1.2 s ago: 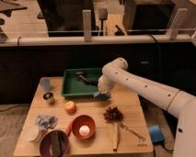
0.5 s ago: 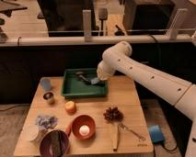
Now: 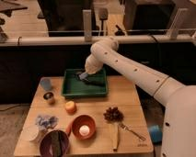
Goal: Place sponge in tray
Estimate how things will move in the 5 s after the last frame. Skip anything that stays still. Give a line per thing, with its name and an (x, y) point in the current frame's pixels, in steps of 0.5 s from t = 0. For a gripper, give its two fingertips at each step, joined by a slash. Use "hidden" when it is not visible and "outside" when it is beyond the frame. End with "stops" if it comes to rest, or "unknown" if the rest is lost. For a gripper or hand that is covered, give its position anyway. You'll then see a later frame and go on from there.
blue sponge: (85, 75) (80, 75) (79, 80) (83, 88) stops
robot's right gripper: (88, 72)/(86, 71) (83, 73)/(76, 69) (87, 77)/(71, 68) (88, 78)/(71, 68) stops

